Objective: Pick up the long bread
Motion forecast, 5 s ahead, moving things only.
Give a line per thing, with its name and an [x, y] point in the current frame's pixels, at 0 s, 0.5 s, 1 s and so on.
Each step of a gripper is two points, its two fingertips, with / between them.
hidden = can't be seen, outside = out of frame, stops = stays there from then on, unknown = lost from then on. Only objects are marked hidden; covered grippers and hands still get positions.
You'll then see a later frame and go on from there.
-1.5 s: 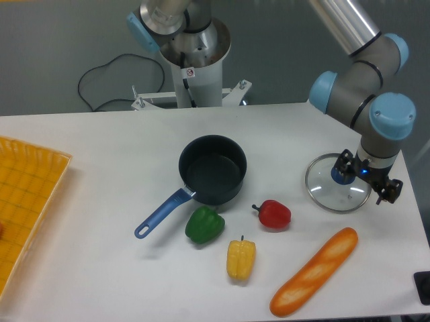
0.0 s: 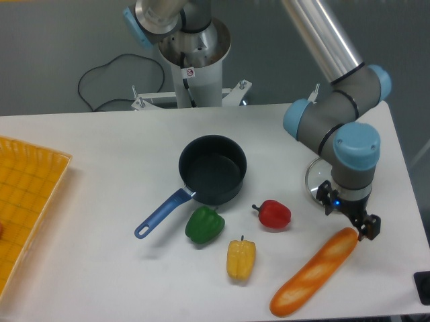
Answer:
long orange baguette: [314, 272] [314, 272] [314, 272] [314, 272] [314, 272] [313, 272] [312, 273] [312, 273] [310, 269] [308, 262] [306, 256]
gripper: [361, 235]/[330, 212] [353, 248]/[320, 228] [347, 250]/[314, 231] [348, 251]/[315, 233] [351, 254]/[319, 236] [344, 254]/[321, 241] [341, 252]/[324, 242] [341, 251]/[326, 243] [343, 247]/[328, 239] [343, 238]/[331, 232] [341, 225]/[334, 221]

